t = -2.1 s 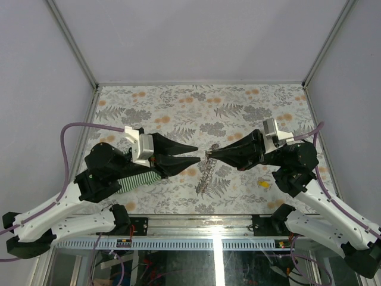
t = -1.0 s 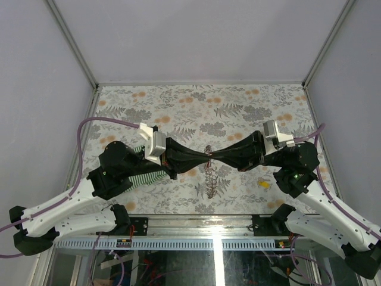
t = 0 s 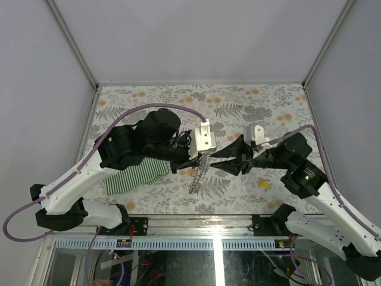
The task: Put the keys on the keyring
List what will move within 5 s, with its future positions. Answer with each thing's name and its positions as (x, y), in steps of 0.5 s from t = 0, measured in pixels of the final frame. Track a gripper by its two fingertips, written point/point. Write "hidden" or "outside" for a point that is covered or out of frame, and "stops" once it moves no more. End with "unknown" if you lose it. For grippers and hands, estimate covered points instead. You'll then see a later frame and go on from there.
large metal keyring with tagged keys: (201, 170) (196, 175) (195, 173) (195, 173) (196, 175) (199, 178) (201, 174) (201, 174) (202, 174) (203, 172) (206, 170)
robot's left gripper: (200, 163)/(200, 163) (197, 166)/(197, 166) (197, 166)/(197, 166) (197, 166)/(197, 166) (197, 165)/(197, 166) (191, 160)/(192, 168) (195, 159)/(196, 167) (197, 162)/(198, 165) (199, 164)/(199, 164) (200, 163)/(200, 163) (203, 162)/(203, 162)
robot's right gripper: (210, 164)/(210, 155) (200, 165)/(199, 158) (198, 166)/(198, 162) (198, 167)/(197, 163) (197, 165)/(197, 165) (200, 165)/(200, 165) (202, 163)/(202, 163) (204, 162)/(204, 162) (204, 161)/(204, 161) (206, 159)/(206, 159) (205, 154)/(205, 154)

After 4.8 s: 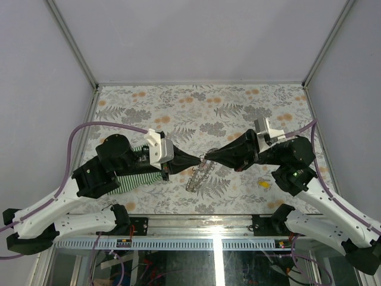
large metal keyring with tagged keys: (203, 170) (201, 169) (206, 163) (212, 164) (216, 165) (217, 170) (212, 173) (210, 167) stops
robot's left gripper: (203, 162)/(203, 162) (202, 161)/(203, 162) (204, 159)/(204, 161) (201, 145)/(206, 157) (181, 127)/(196, 138) (160, 127)/(180, 129) (151, 132)/(172, 131) (145, 136)/(166, 135) (139, 136)/(159, 133) (121, 125)/(143, 123) (121, 141)/(142, 138)
robot's right gripper: (206, 155)/(206, 155) (207, 152)/(207, 152) (206, 150)/(206, 150) (211, 150)/(211, 150) (219, 154)/(219, 154) (219, 161)/(219, 161) (212, 155)/(212, 155) (204, 146)/(209, 143) (207, 135)/(225, 128) (236, 134)/(258, 126) (237, 148)/(257, 142)

